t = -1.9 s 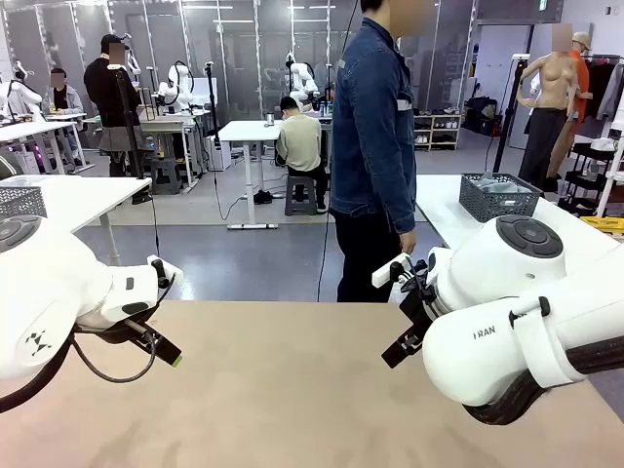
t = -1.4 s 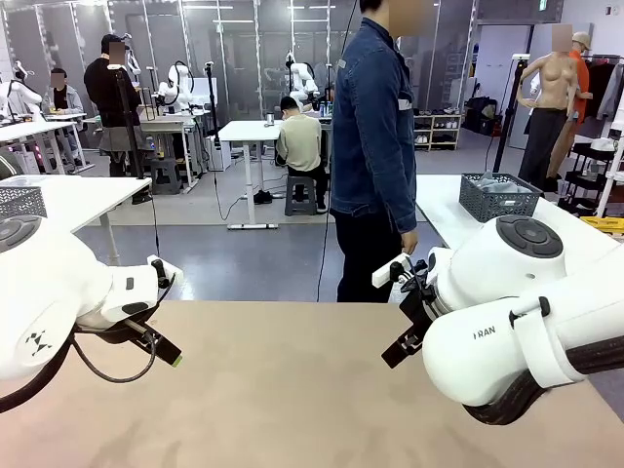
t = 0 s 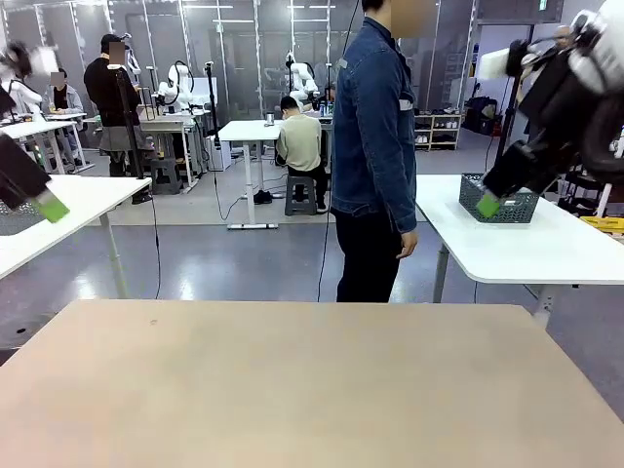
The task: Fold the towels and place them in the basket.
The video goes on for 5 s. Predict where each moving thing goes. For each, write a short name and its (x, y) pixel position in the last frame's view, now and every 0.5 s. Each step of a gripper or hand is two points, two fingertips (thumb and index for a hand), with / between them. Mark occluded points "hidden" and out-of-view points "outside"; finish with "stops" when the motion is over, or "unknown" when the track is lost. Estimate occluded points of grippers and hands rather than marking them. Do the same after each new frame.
dark gray perforated basket: (499, 198) (499, 198) (499, 198) (499, 198) (496, 197) (459, 174) (482, 130) (491, 122) (500, 139) (509, 174) (517, 208)
gray towel: (499, 187) (499, 187) (499, 187) (499, 187) (496, 187) (457, 168) (470, 136) (473, 170) (474, 184) stops
hand on the left: (410, 253)/(397, 257) (411, 256)/(397, 261) (409, 262)/(394, 267) (457, 205)/(453, 215) (500, 189)/(503, 202) (474, 165)/(476, 177) (488, 123)/(492, 133) (493, 116)/(499, 125) (476, 142)/(481, 150) (445, 190)/(445, 197) (413, 237)/(410, 244)
hand on the right: outside outside outside outside outside outside (451, 112)/(458, 110) (461, 109)/(469, 107) (471, 126)/(480, 123) (481, 156)/(492, 153) (490, 185)/(504, 182)
robot's left gripper: (63, 220)/(28, 206) (26, 168)/outside outside stops
robot's right gripper: (531, 193)/(485, 211) (581, 150)/(528, 172) (595, 139)/(540, 161) stops

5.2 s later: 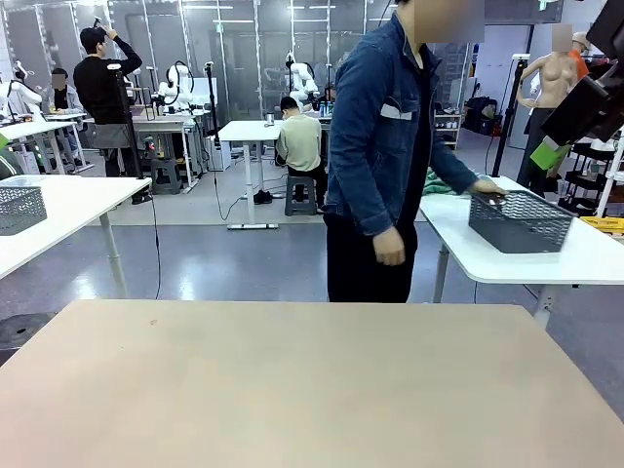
dark gray perforated basket: (521, 221) (576, 235) stops
green towel: (448, 175) (448, 175) hidden (448, 175) (448, 175) (448, 175) (447, 169) (433, 156) (368, 209) (319, 239) (286, 269)
hand on the left: (401, 256)/(396, 263) (388, 261)/(381, 267) (408, 261)/(397, 268) (429, 269)/(412, 275) (415, 269)/(399, 276) (394, 247)/(380, 253) (392, 226)/(381, 232) (403, 192)/(399, 201) (352, 189)/(350, 197) (287, 199)/(287, 208) (223, 200)/(221, 212)
hand on the right: (494, 197)/(509, 194) (548, 202)/(565, 203) (502, 212)/(522, 209) (447, 198)/(459, 194) (422, 185)/(430, 183) (426, 173)/(435, 175) (435, 159)/(443, 160) (426, 128)/(436, 126) (384, 169)/(389, 175) (360, 198)/(359, 209) (358, 205)/(352, 217)

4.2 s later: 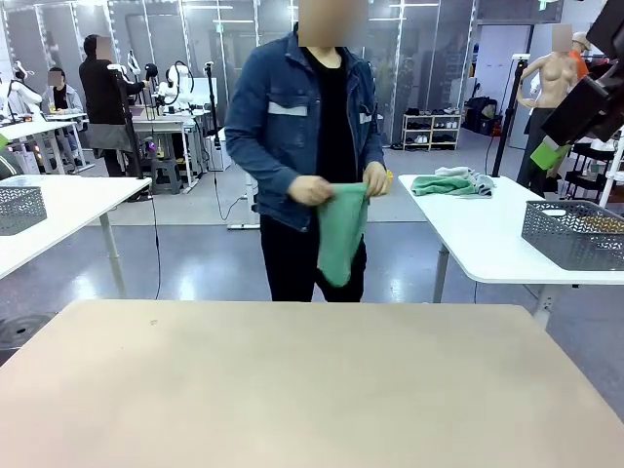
green towel: (341, 230) (304, 245) (275, 290) (273, 378) (275, 389) (275, 383) stops
hand on the left: (331, 188)/(330, 196) (258, 206)/(259, 215) (203, 190)/(197, 204) (219, 296)/(213, 309) (224, 318)/(220, 330) (239, 299)/(239, 311) (275, 284)/(276, 295) (312, 299)/(303, 307) (368, 290)/(356, 297) (425, 281)/(409, 288) outside
hand on the right: (368, 185)/(371, 194) (355, 206)/(351, 218) (363, 199)/(357, 211) (359, 298)/(354, 313) (353, 319)/(350, 333) (367, 300)/(371, 313) (390, 267)/(399, 276) (385, 243)/(387, 251) outside outside outside
robot's left gripper: outside outside outside outside outside outside outside outside outside (31, 277)/(19, 234) (61, 372)/(65, 319)
robot's right gripper: (597, 139)/(541, 161) (597, 139)/(541, 161) (597, 139)/(541, 161) (597, 139)/(541, 161) (597, 139)/(541, 161) (597, 139)/(541, 161) (597, 139)/(541, 161) (597, 139)/(541, 161) (586, 147)/(533, 173) (494, 213)/(467, 256) (437, 290)/(425, 338)

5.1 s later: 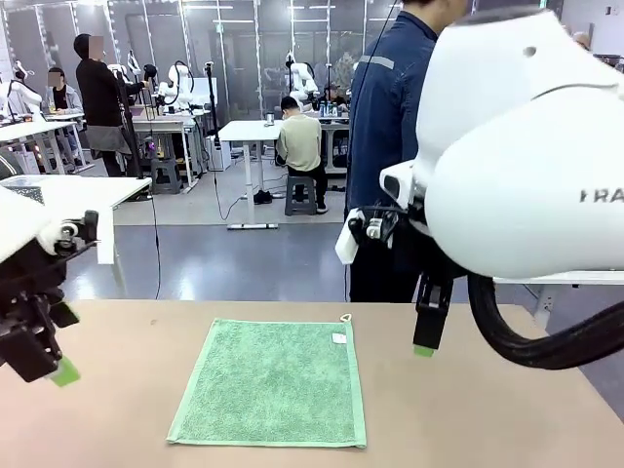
gray towel: hidden hidden hidden hidden (506, 139) (458, 171) (453, 185) (453, 182) (447, 194) (468, 187) (518, 159)
hand on the left: outside outside outside outside (451, 194)/(447, 206) (464, 168)/(461, 180) (467, 155)/(465, 166) (474, 179)/(471, 192) (474, 179)/(471, 191) (508, 153)/(510, 162) (531, 124)/(535, 131)
hand on the right: outside outside outside outside (487, 104)/(497, 97) (466, 132)/(477, 128) (459, 143)/(468, 141) (458, 137)/(469, 133) (450, 154)/(458, 153) (474, 143)/(481, 139) (487, 120)/(493, 115)
robot's left gripper: (69, 378)/(73, 324) (93, 382)/(95, 331) (92, 381)/(94, 329) (118, 403)/(132, 350) (146, 429)/(165, 381) (157, 452)/(175, 404) (160, 455)/(177, 407) (161, 458)/(179, 411) (165, 466)/(182, 420) (170, 464)/(186, 420) (170, 464)/(185, 421)
robot's right gripper: (432, 300)/(422, 348) (428, 319)/(419, 367) (423, 324)/(415, 372) (394, 355)/(391, 403) (365, 377)/(371, 426) (355, 396)/(364, 445) (353, 397)/(361, 446) (354, 403)/(362, 451) (353, 418)/(359, 466) (351, 422)/outside (353, 423)/outside

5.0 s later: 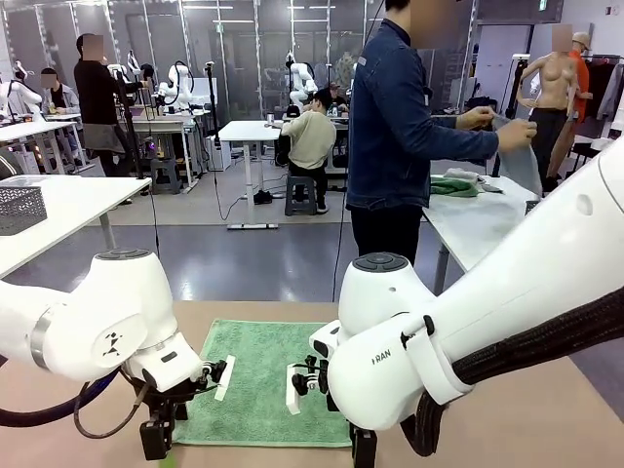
gray towel: (518, 159) (488, 198) (472, 214) (467, 213) (469, 212) (473, 214) (475, 216) (475, 216) hidden hidden hidden
hand on the left: (531, 124)/(535, 131) (483, 187)/(482, 197) (458, 210)/(453, 221) (458, 206)/(452, 216) (493, 195)/(494, 204) (505, 207)/(506, 214) (502, 219)/(511, 225) (487, 214)/(494, 221) outside outside outside
hand on the right: (487, 120)/(493, 115) outside outside outside (478, 182)/(485, 180) outside outside outside outside (444, 178)/(451, 175) (449, 170)/(461, 164)
robot's left gripper: (170, 464)/(185, 421) (176, 459)/(186, 430) (180, 448)/(185, 432) (183, 443)/(184, 440) (183, 442)/(184, 440) (179, 424)/(180, 422) (190, 395)/(191, 393) (207, 362)/(207, 360) (214, 337)/(214, 335) (215, 343)/(215, 342) (216, 347)/(216, 345)
robot's right gripper: (353, 423)/outside (356, 429)/(359, 466) (355, 430)/(356, 453) (354, 437)/(354, 441) (354, 438)/(354, 442) (355, 412)/(355, 416) (362, 391)/(362, 396) (354, 354)/(354, 358) (354, 343)/(353, 346) (358, 347)/(358, 349) (353, 347)/(353, 350)

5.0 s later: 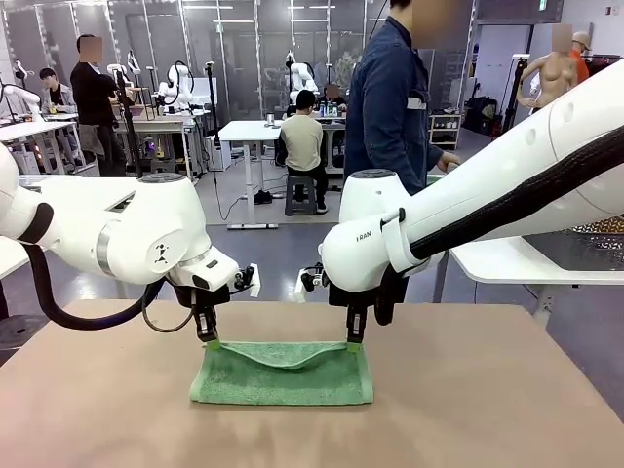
robot's left gripper: (216, 347)/(216, 345) (215, 345)/(215, 343) (219, 345)/(220, 343) (212, 345)/(212, 343) (215, 349)/(217, 334) (217, 349)/(221, 322) (217, 348)/(221, 317) (217, 349)/(221, 318) (206, 339)/(198, 309) (173, 335)/(155, 304) (138, 283)/(101, 260)
robot's right gripper: (353, 347)/(353, 350) (353, 345)/(352, 348) (352, 340)/(352, 343) (356, 343)/(356, 346) (356, 338)/(355, 350) (355, 333)/(353, 349) (355, 323)/(352, 351) (354, 323)/(351, 351) (374, 329)/(349, 350) (384, 354)/(344, 364) (389, 360)/(347, 362)

